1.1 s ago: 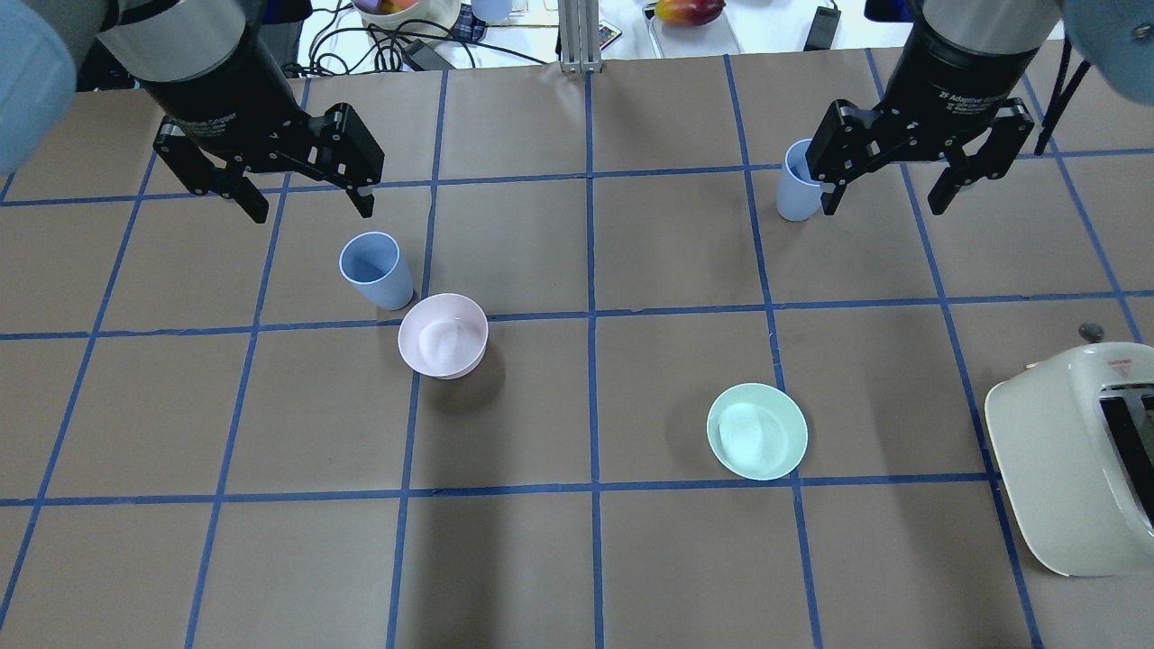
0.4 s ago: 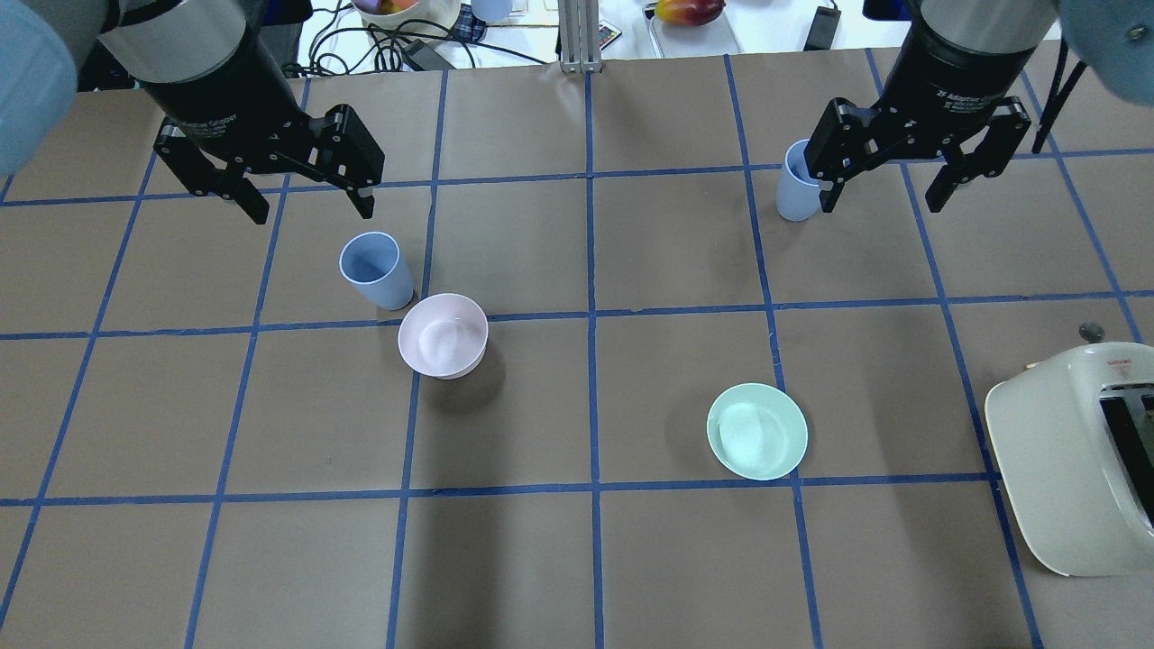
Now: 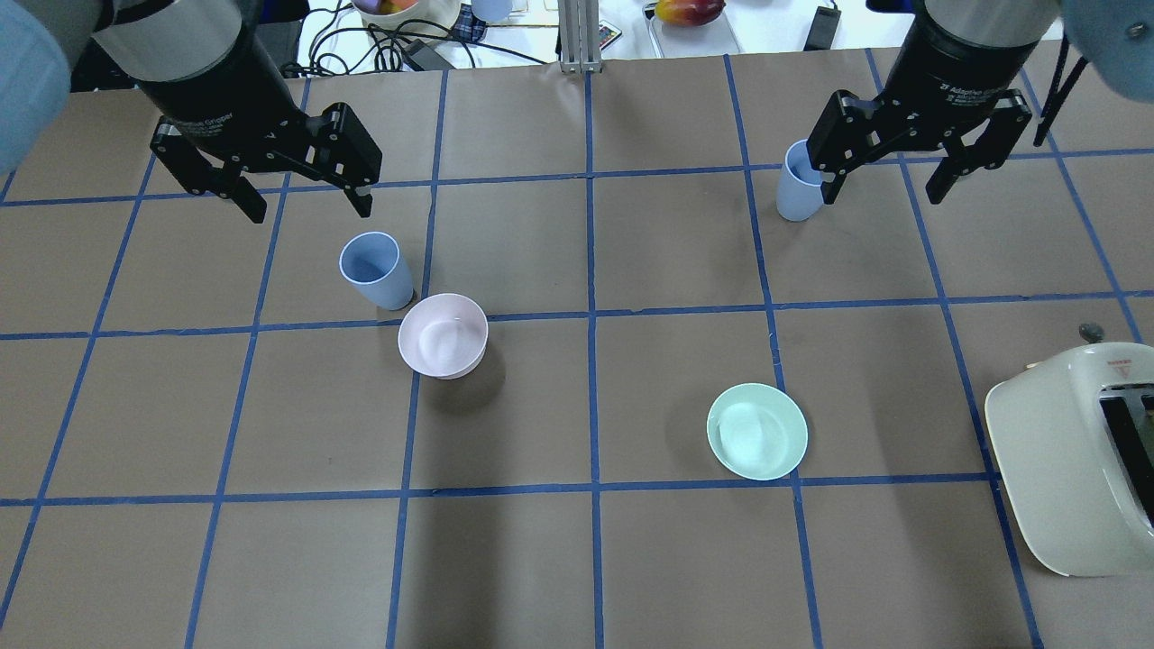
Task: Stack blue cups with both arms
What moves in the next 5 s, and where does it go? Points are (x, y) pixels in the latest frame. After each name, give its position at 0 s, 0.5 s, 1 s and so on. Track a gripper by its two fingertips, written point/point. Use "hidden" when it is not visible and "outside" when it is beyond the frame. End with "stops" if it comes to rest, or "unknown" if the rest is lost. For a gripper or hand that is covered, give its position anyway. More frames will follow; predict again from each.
blue cup: (375, 269) (375, 269) (375, 269) (375, 269) (376, 265) (387, 255) (461, 247) (534, 238) (587, 233) (592, 234) (596, 235)
blue cup: (808, 178) (808, 178) (808, 178) (808, 178) (808, 178) (809, 177) (815, 168) (821, 160) (813, 153) (769, 152) (725, 150)
robot's left gripper: (268, 215)/(365, 209) (298, 215)/(386, 210) (342, 243)/(414, 239) (367, 265)/(426, 263) (386, 269)/(419, 268) (401, 245)/(404, 245) (454, 184)/(457, 184) (585, 199)/(588, 199) (608, 224)/(616, 224) (545, 195)/(603, 191) (437, 211)/(522, 205)
robot's right gripper: (829, 197)/(925, 197) (823, 170)/(913, 170) (847, 125)/(926, 125) (827, 133)/(894, 134) (811, 165)/(873, 167) (818, 183)/(852, 185) (839, 173)/(842, 173) (852, 154)/(855, 154) (852, 153)/(856, 153) (854, 149)/(857, 149) (809, 140)/(813, 140)

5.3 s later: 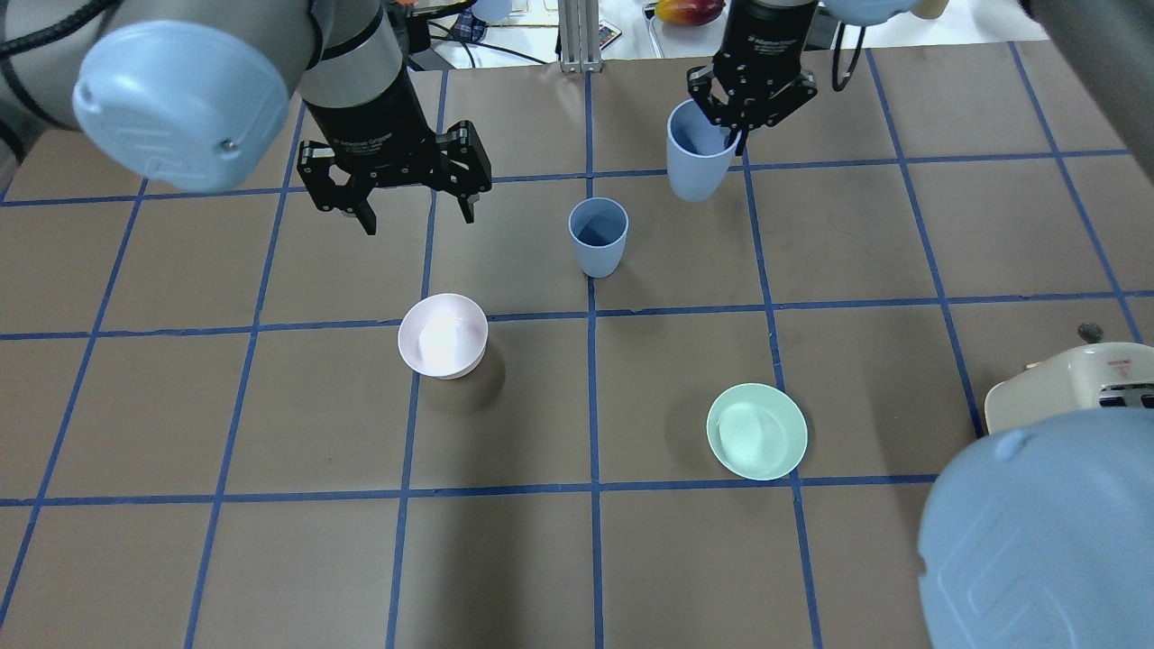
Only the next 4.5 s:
blue cup: (700, 150) (614, 169) (598, 181) (597, 188) (597, 192) (597, 211) stops
robot's left gripper: (380, 225)/(469, 214) (332, 213)/(420, 210) (303, 229)/(393, 225) (297, 230)/(387, 223) stops
robot's right gripper: (733, 151)/(737, 151) (638, 175)/(642, 175) (627, 186)/(631, 187) (626, 192)/(630, 193) (625, 197)/(629, 198) (622, 196)/(634, 198) (612, 172)/(675, 181) (707, 146)/(786, 152) (809, 180)/(900, 185) (829, 209)/(926, 213)

